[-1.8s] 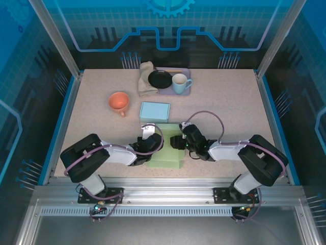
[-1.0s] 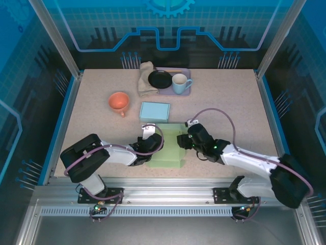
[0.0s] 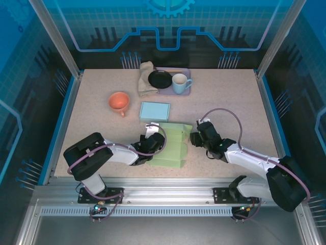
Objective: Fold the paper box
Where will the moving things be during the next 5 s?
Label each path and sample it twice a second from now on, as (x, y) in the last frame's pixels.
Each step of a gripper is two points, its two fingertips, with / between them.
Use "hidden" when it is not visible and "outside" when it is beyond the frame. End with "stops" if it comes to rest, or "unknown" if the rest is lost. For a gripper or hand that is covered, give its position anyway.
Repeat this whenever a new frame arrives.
light green paper box: (168, 144) (168, 144) (168, 144) (168, 144) (169, 144) (170, 145) (172, 144) (170, 143) (168, 142) (166, 140) (168, 135)
robot's left gripper: (152, 133)/(154, 133) (153, 133)/(155, 133) (153, 132)/(155, 133) (153, 133)/(155, 133) (153, 134)/(155, 134) (154, 136)/(156, 136) (153, 134)/(155, 134) (151, 135)/(153, 135) (146, 135)/(148, 134) (149, 126)/(151, 127) (153, 118)/(155, 119)
robot's right gripper: (194, 135)/(203, 133) (188, 135)/(197, 133) (183, 138)/(190, 135) (181, 138)/(187, 135) (180, 139)/(185, 137) (181, 135)/(187, 133) (184, 129)/(187, 129) (182, 125)/(187, 125) (177, 135)/(185, 132) (206, 134)/(218, 133) (215, 142)/(229, 140)

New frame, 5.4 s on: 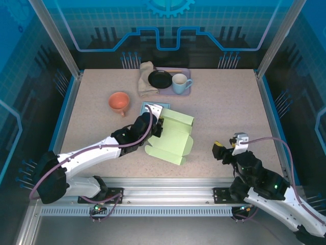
light green paper box: (170, 136) (169, 141) (148, 143) (155, 141) (156, 141) (158, 141) (160, 141) (163, 141) (169, 144) (169, 147) (170, 149)
robot's left gripper: (159, 117)/(161, 118) (171, 118)/(173, 121) (165, 131)/(165, 132) (172, 132)/(171, 136) (172, 122)/(173, 128) (143, 123)/(154, 128) (144, 127)/(155, 130) (159, 126)/(159, 127) (171, 130)/(171, 131) (172, 131)/(172, 132) (173, 133)/(173, 134)
robot's right gripper: (216, 142)/(230, 140) (223, 141)/(236, 140) (223, 142)/(236, 141) (222, 142)/(236, 142) (223, 142)/(237, 141) (204, 146)/(218, 142) (199, 147)/(213, 142) (199, 147)/(213, 142) (201, 144)/(214, 142) (205, 135)/(218, 133) (188, 143)/(197, 136)

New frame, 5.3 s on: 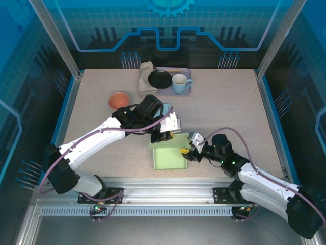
robot's left gripper: (173, 136)/(173, 136) (173, 135)/(173, 136) (170, 135)/(170, 136) (171, 136)/(171, 136) (171, 139)/(171, 139) (171, 140)/(171, 140) (171, 139)/(171, 141) (140, 106)/(157, 114) (134, 124)/(148, 116) (149, 132)/(161, 126) (152, 134)/(165, 128)
robot's right gripper: (181, 149)/(185, 140) (184, 147)/(189, 137) (193, 138)/(201, 131) (187, 145)/(193, 136) (184, 146)/(189, 137) (181, 147)/(183, 140) (182, 144)/(182, 144) (183, 141)/(183, 141) stops

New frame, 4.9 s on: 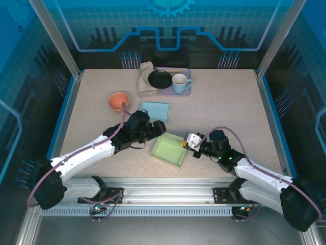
light green paper box: (169, 149) (168, 149) (169, 149) (170, 149) (171, 145) (171, 141) stops
robot's left gripper: (152, 134)/(163, 128) (143, 122)/(161, 119) (154, 129)/(170, 127) (158, 133)/(172, 130) (155, 140)/(168, 136) (151, 140)/(165, 136) (148, 143)/(164, 139) (146, 144)/(163, 141) (144, 149)/(161, 142) (147, 151)/(162, 140) (150, 155)/(164, 144)
robot's right gripper: (182, 141)/(182, 141) (181, 142)/(181, 142) (183, 140)/(183, 140) (181, 140)/(182, 138) (183, 143)/(188, 135) (190, 136)/(202, 130) (185, 137)/(197, 133) (183, 139)/(195, 135) (184, 138)/(196, 135) (181, 137)/(193, 134) (181, 137)/(193, 134)

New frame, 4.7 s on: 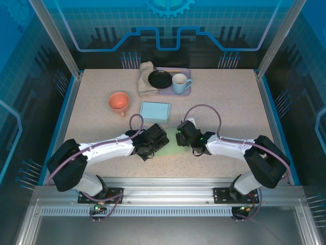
robot's right gripper: (181, 137)/(193, 134) (180, 137)/(193, 134) (180, 137)/(193, 134) (180, 137)/(192, 134) (180, 137)/(192, 134) (180, 136)/(192, 134) (180, 137)/(192, 135) (182, 147)/(192, 144) (179, 151)/(188, 150) (177, 152)/(184, 151) (177, 152)/(184, 151)

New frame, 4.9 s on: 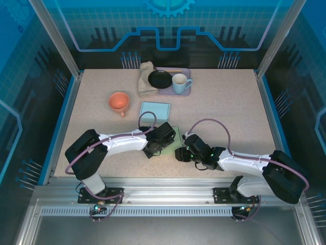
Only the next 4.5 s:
light green paper box: (166, 141) (166, 140) (165, 140) (165, 139) (164, 138) (164, 137) (163, 137) (162, 138) stops
robot's left gripper: (152, 151)/(167, 141) (152, 151)/(167, 140) (151, 150)/(166, 140) (150, 149)/(165, 139) (144, 141)/(161, 134) (142, 127)/(159, 124) (140, 134)/(157, 130) (140, 142)/(157, 137) (143, 138)/(160, 135) (142, 137)/(159, 132)
robot's right gripper: (177, 152)/(184, 151) (177, 152)/(184, 151) (178, 151)/(184, 149) (176, 150)/(183, 147) (179, 146)/(186, 144) (181, 145)/(186, 145) (181, 138)/(192, 136) (173, 136)/(183, 132) (169, 144)/(179, 141) (175, 136)/(186, 133)

